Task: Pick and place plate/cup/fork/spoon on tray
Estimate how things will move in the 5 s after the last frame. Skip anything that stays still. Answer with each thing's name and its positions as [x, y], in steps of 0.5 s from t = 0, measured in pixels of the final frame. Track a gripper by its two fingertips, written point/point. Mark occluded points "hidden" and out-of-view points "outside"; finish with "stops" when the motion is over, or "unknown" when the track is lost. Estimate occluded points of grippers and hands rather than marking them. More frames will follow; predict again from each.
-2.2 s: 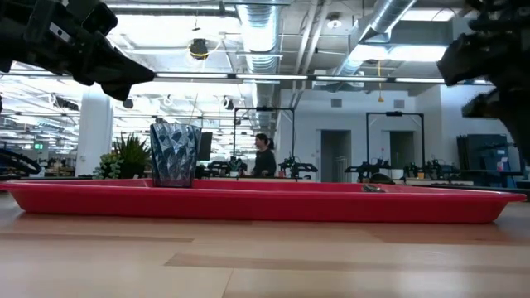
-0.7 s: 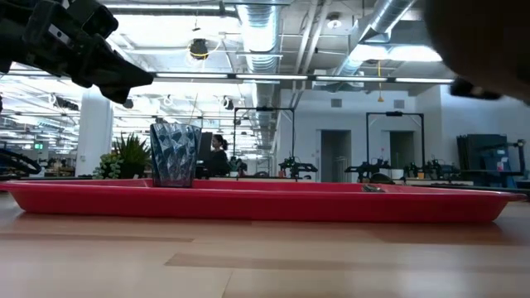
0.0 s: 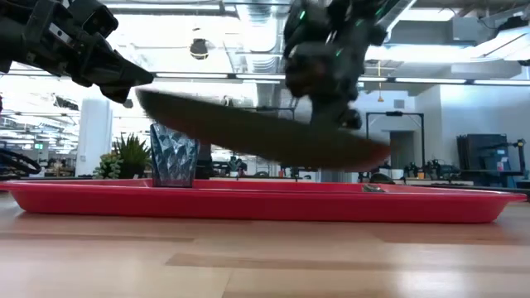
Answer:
dark round plate: [262, 131] [248, 161] [245, 168] [246, 173] [245, 176] [244, 177] [233, 179] stops
robot's right gripper: [312, 142]/[313, 142] [299, 159]/[299, 160] [299, 167]/[300, 168] [296, 167]/[298, 168] [295, 167]/[297, 168] [295, 168]/[298, 169] [288, 177]/[291, 178] [275, 146]/[278, 148] [307, 124]/[307, 124] [384, 150]/[388, 151] [412, 178]/[423, 177]

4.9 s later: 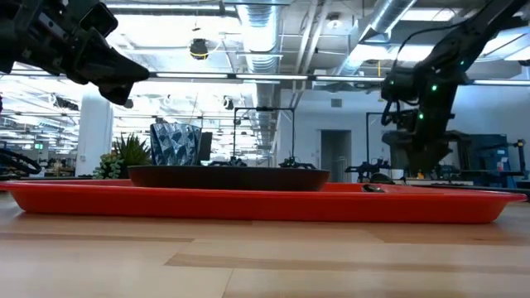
fork with red handle: hidden hidden hidden hidden [387, 186] [388, 154] [375, 164] [363, 175] [350, 185] [352, 189] [352, 190]
robot's left gripper: [146, 75]/[146, 75] [146, 78]/[146, 78] [145, 82]/[145, 82] [143, 85]/[143, 85] [145, 86]/[145, 86] [147, 87]/[147, 87] [147, 88]/[147, 88] [147, 89]/[147, 89] stops
robot's right gripper: [410, 175]/[421, 175] [414, 185]/[424, 183] [419, 191]/[428, 189] [403, 194]/[410, 193] [389, 193]/[394, 193] [379, 155]/[385, 156] [365, 152]/[373, 154] [344, 196]/[352, 197] [351, 190]/[359, 190] [357, 195]/[365, 196] [354, 201]/[369, 201]

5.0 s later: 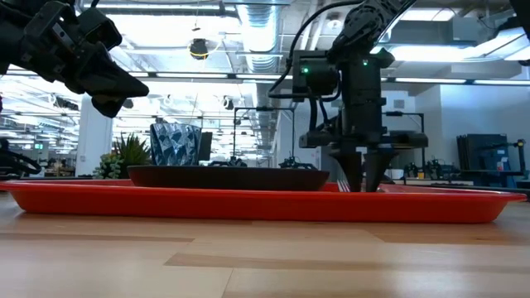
robot's left gripper: [146, 92]/[146, 92] [146, 92]/[146, 92] [146, 92]/[146, 92] [146, 92]/[146, 92] [147, 85]/[147, 85] [151, 65]/[151, 65] [157, 62]/[157, 62] [149, 61]/[149, 61] [137, 51]/[137, 51] [141, 73]/[141, 73] [144, 80]/[144, 80]
robot's right gripper: [354, 201]/[369, 201] [353, 200]/[373, 200] [348, 187]/[368, 187] [357, 167]/[368, 165] [301, 136]/[301, 136] [324, 91]/[324, 91] [378, 64]/[378, 64] [417, 51]/[417, 51] [419, 48]/[418, 48] [415, 63]/[415, 64] [414, 81]/[412, 83]

